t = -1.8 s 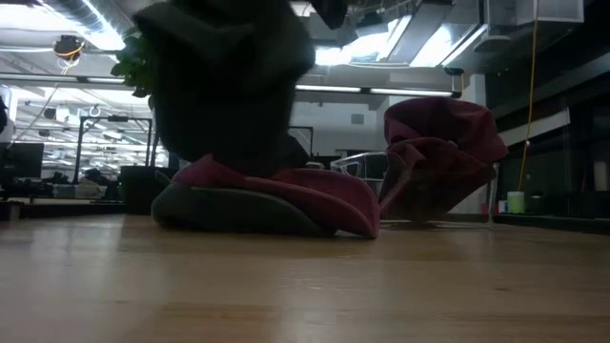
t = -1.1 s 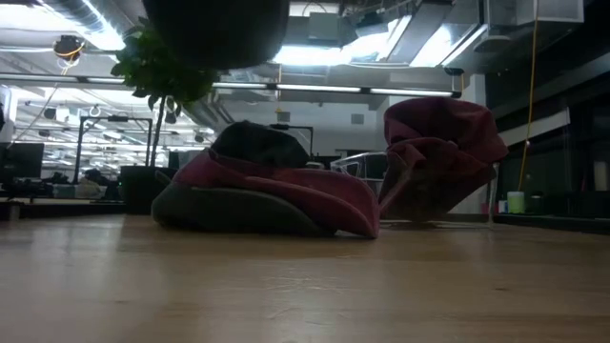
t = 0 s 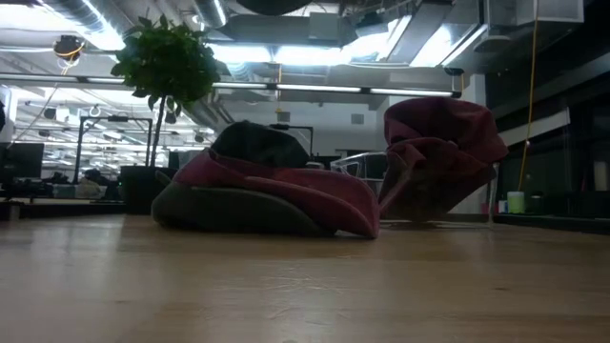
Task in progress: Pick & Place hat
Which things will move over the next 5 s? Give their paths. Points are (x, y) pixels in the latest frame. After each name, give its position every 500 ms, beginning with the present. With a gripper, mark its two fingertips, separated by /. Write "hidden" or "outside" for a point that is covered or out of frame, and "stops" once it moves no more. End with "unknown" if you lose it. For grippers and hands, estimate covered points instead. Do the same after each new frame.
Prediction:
dark green cap: (273, 3) (284, 10) (294, 50) (293, 51) (290, 52) (280, 56) (280, 63) (281, 66) (278, 58) (275, 67) (271, 98)
robot's left gripper: outside outside outside outside outside outside (290, 15)/(289, 15) (293, 44)/(293, 44) (293, 34)/(293, 34) (289, 30)/(289, 31) (285, 68)/(285, 69)
robot's right gripper: outside outside outside outside/(295, 0) (296, 0)/(295, 2) (294, 13)/(293, 14) (296, 35)/(294, 36) (299, 52)/(299, 57) (315, 35)/(319, 51) (317, 33)/(321, 50) (322, 41)/(327, 58)

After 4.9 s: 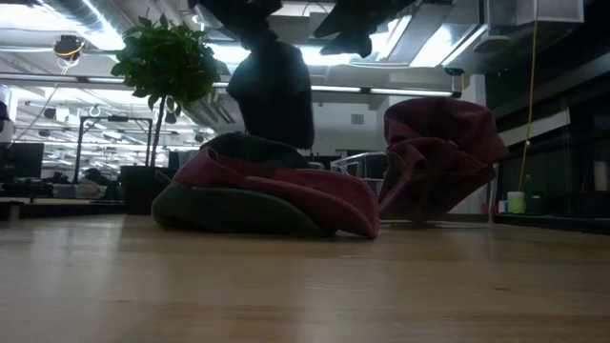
dark green cap: (273, 95) (266, 107) (259, 120) (258, 133) (258, 136) (256, 145) (254, 151) (256, 147) (256, 146) (256, 147) (255, 155)
robot's left gripper: (290, 64)/(290, 64) (280, 83)/(280, 83) (277, 97)/(277, 97) (277, 117)/(277, 117) (276, 124)/(276, 124) (264, 130)/(262, 131) (250, 135)/(244, 133) (257, 134)/(253, 134) (266, 98)/(264, 97) (272, 94)/(272, 94) (257, 133)/(257, 133)
robot's right gripper: (319, 38)/(324, 55) (327, 49)/(332, 65) (327, 49)/(332, 66) (327, 50)/(333, 66) (328, 51)/(334, 67) (328, 51)/(334, 67) (328, 48)/(332, 65) stops

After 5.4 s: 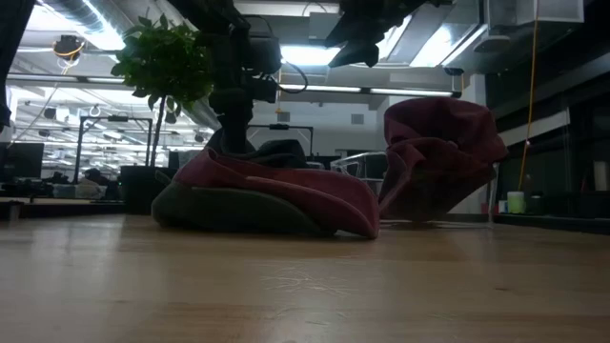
maroon cap: (281, 193) (281, 193) (281, 193) (281, 193) (281, 193) (281, 193) (265, 175) (246, 153) (226, 130) hidden hidden
dark green cap: (240, 207) (240, 207) (240, 207) (240, 207) (240, 207) (240, 207) (227, 206) (212, 205) (196, 204) stops
robot's left gripper: (248, 152)/(248, 152) (252, 93)/(252, 91) (227, 36)/(218, 19) (202, 16)/outside (193, 28)/(179, 9) (196, 32)/(185, 15) (198, 35)/(189, 19) (198, 35)/(192, 20) (198, 19)/(193, 5) outside outside
robot's right gripper: (330, 47)/(333, 66) (333, 49)/(336, 69) (355, 25)/(346, 53) (372, 79)/(360, 104) (373, 146)/(363, 158) (360, 185)/(354, 190) (360, 224)/(357, 217) (339, 196)/(339, 196) (326, 130)/(326, 131) (319, 23)/(320, 25) outside

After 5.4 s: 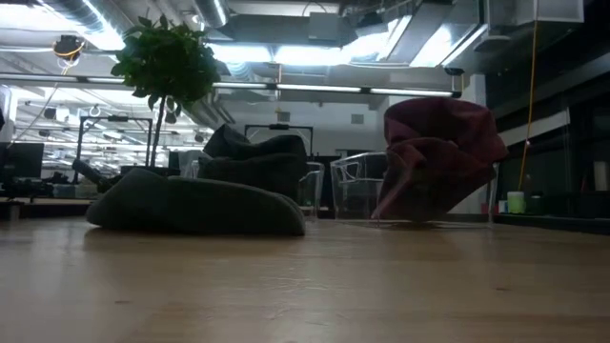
maroon cap: hidden hidden hidden hidden hidden hidden hidden hidden (221, 18) (261, 18) (283, 9)

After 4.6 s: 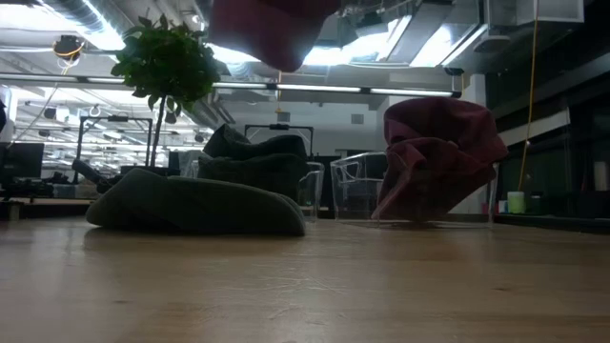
maroon cap: (271, 17) (286, 7) (267, 6) (240, 11) (250, 17) (269, 6) (265, 10) hidden (324, 29) (315, 24) (310, 21)

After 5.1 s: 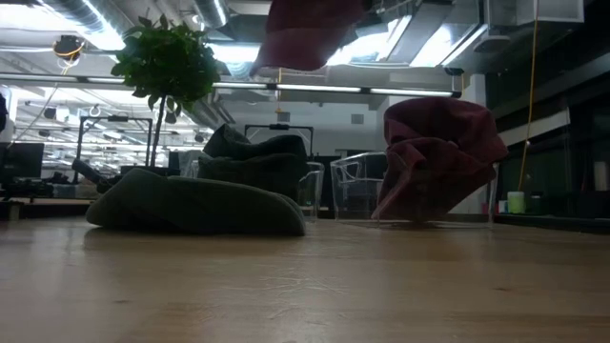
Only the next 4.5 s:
maroon cap: (309, 21) (274, 19) (239, 16) (218, 16) (247, 24) (262, 26) (284, 39) (300, 53) (366, 61) (408, 95)
robot's left gripper: outside outside outside outside outside outside outside (247, 8)/outside (240, 13)/outside (234, 18)/(234, 5)
robot's right gripper: outside outside outside outside outside outside outside (312, 1)/(313, 2) (360, 20)/(361, 20) (401, 54)/(402, 54)

